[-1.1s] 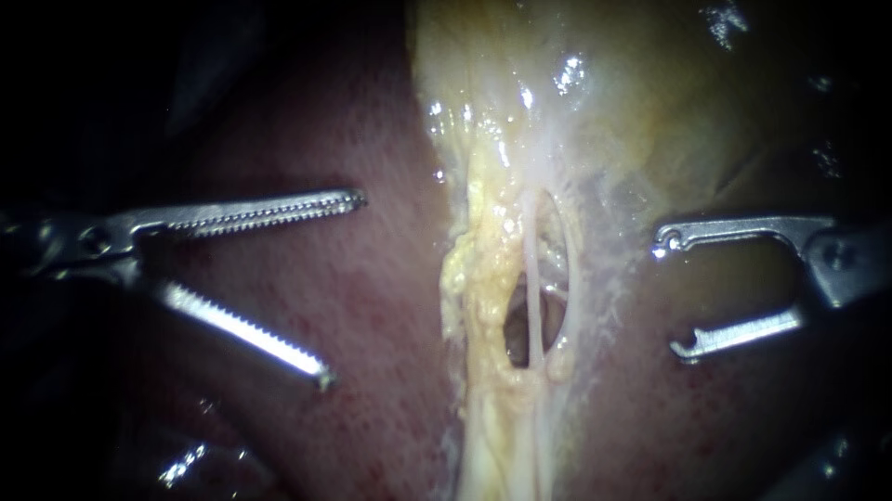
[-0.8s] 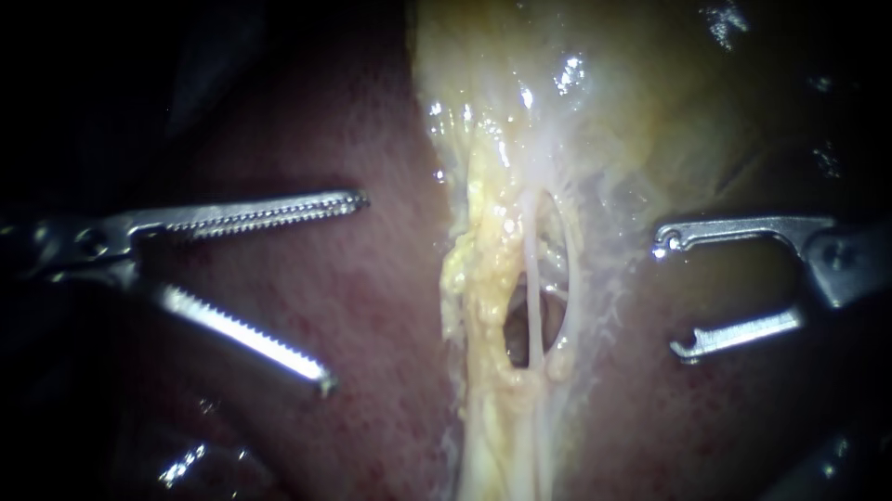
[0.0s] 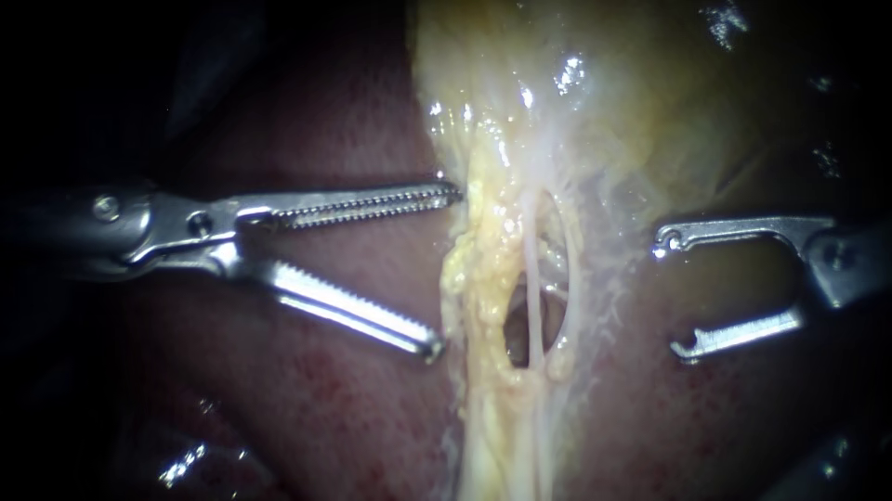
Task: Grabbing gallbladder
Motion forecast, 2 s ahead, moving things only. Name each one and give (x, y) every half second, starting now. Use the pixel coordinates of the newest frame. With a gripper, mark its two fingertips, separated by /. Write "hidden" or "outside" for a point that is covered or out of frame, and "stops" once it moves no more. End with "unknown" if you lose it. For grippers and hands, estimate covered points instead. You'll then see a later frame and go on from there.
left gripper: (460, 192)/(438, 352) (482, 214)/(468, 342) (503, 237)/(500, 276) (492, 249)/(489, 260) (493, 255)/(491, 267)

